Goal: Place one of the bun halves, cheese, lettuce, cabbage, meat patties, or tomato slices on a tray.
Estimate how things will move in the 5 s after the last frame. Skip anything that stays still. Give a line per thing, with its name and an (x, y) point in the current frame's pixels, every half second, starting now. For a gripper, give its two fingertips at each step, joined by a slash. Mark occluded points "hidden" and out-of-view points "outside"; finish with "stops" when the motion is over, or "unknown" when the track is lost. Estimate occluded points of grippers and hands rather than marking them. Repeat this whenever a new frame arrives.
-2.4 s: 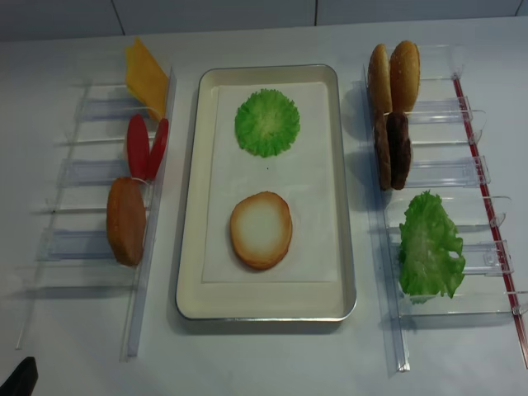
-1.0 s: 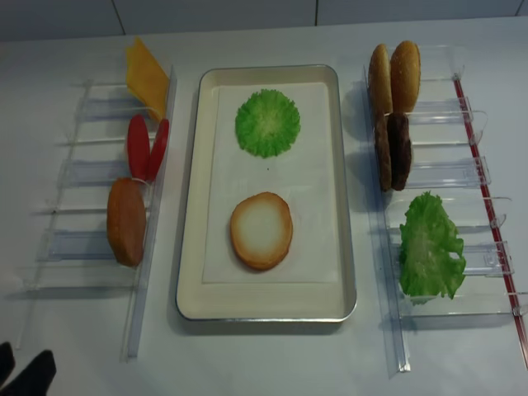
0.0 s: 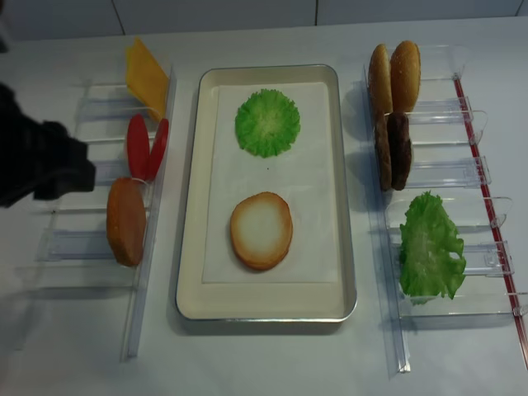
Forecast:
red tomato slice: (158, 149) (158, 149) (157, 150) (154, 150) (158, 155) (200, 189) (241, 223) (271, 225) (284, 215) (266, 206) (269, 223)
black robot gripper: (89, 188)/(48, 197) (136, 166)/(99, 164) (175, 150)/(142, 140) (166, 154)/(150, 149) (161, 155)/(158, 155) (200, 184)/(196, 190) (238, 213)/(234, 225) (266, 214)/(262, 228) (280, 206)/(276, 218) (261, 199)/(257, 209) (265, 215)/(259, 225)

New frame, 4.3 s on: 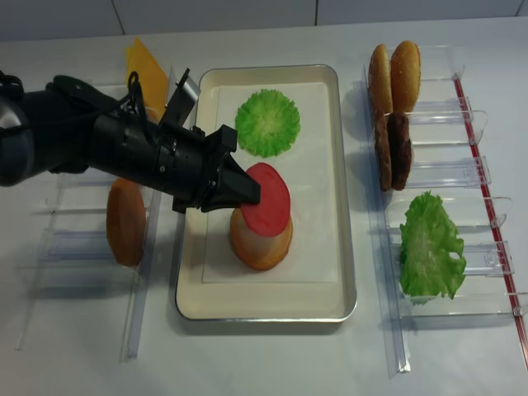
red tomato slice: (265, 200) (268, 217) (269, 224) (269, 223) (267, 221) (264, 219) (263, 220) (258, 220) stops
black robot gripper: (260, 193)/(256, 204) (263, 209)/(258, 219) (264, 215)/(259, 225) (264, 214)/(258, 224) (261, 213)/(255, 223) (258, 211)/(252, 221) (257, 212)/(251, 222) (252, 212)/(246, 222) (249, 213)/(243, 223) (251, 215)/(245, 224) (249, 218)/(241, 229)

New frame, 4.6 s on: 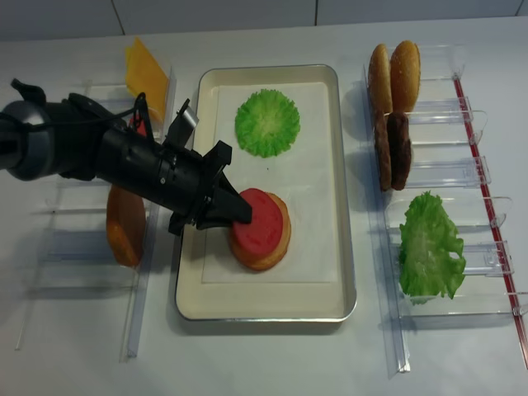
black robot gripper: (252, 215)/(245, 224) (249, 219)/(240, 230) (246, 222)/(236, 236) (245, 226)/(234, 242) (245, 224)/(233, 238) (242, 218)/(229, 232) (233, 215)/(218, 227) (204, 210)/(184, 215) (146, 229)/(121, 238) (82, 311)/(73, 354) (65, 347)/(49, 361)

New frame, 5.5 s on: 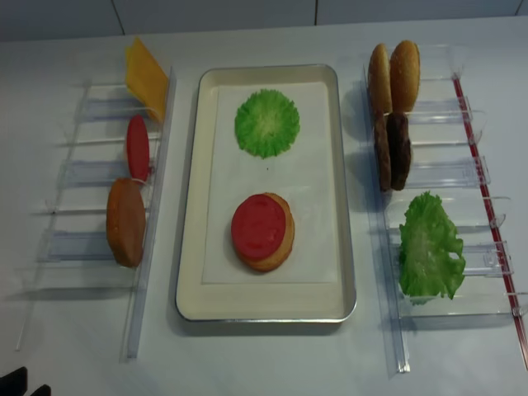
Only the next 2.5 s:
black robot gripper: (48, 385)/(24, 368) (38, 373)/(12, 359) (23, 361)/(7, 356) (13, 356)/(8, 356) stops

